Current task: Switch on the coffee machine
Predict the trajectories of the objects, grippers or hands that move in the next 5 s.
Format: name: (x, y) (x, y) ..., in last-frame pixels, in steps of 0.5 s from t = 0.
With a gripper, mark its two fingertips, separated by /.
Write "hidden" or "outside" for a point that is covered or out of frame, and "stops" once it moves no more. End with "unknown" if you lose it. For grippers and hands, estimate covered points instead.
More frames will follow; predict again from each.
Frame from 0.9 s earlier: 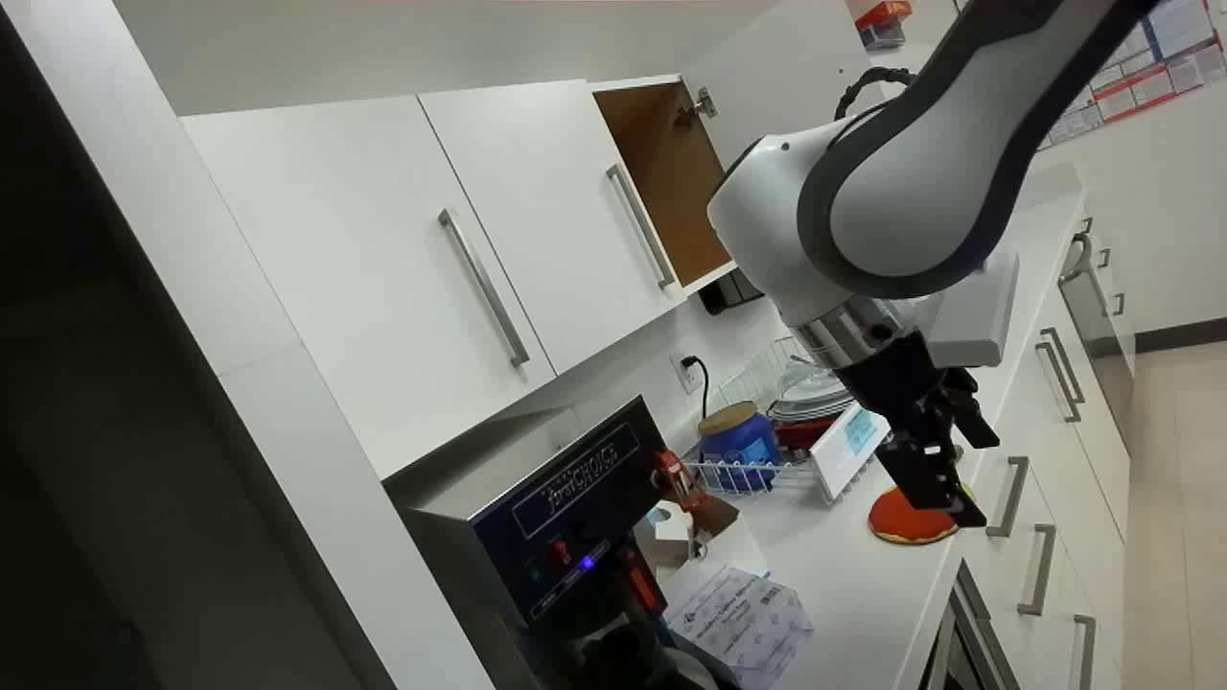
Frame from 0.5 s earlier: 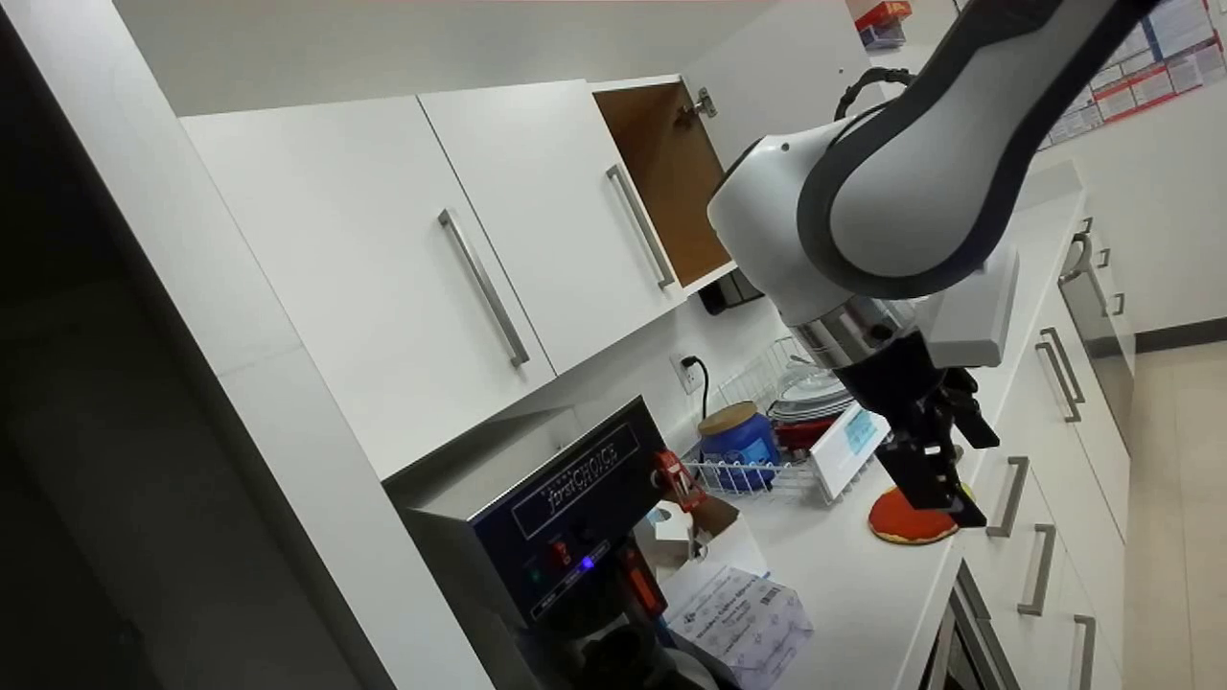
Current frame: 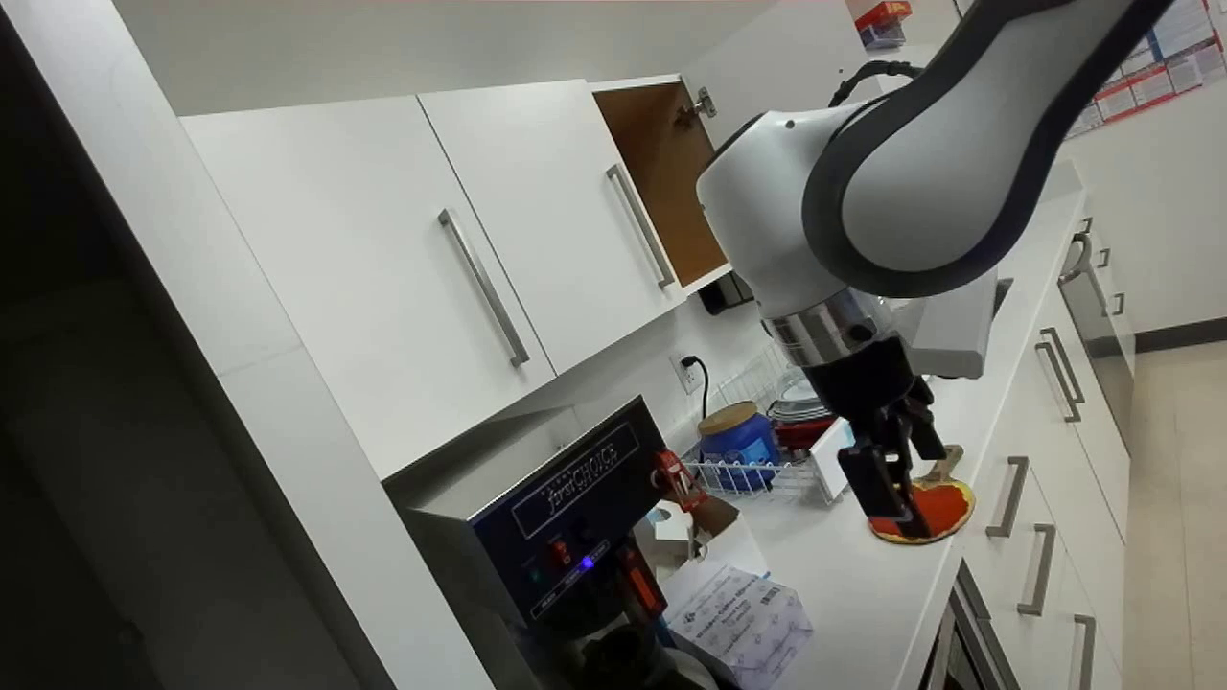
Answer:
gripper: (933, 460)/(920, 530) (838, 476)/(816, 549) (760, 509)/(739, 556) (699, 539)/(697, 543) (677, 542)/(676, 543) (673, 540)/(673, 540) (649, 545)/(649, 546) (616, 547)/(615, 548) (589, 551)/(589, 551) (578, 561)/(577, 561) (573, 560)/(572, 561)

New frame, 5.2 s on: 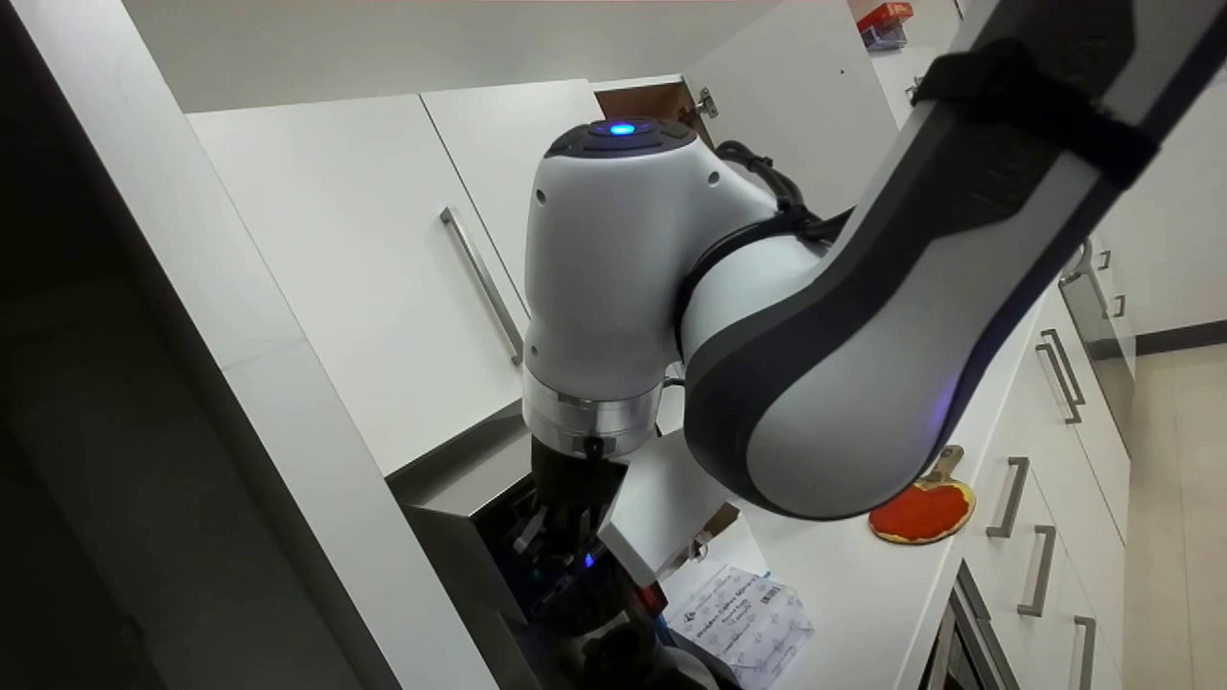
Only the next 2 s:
gripper: (573, 564)/(572, 565) (573, 563)/(572, 563) (554, 534)/(553, 534) (550, 528)/(549, 528) (541, 521)/(540, 522)

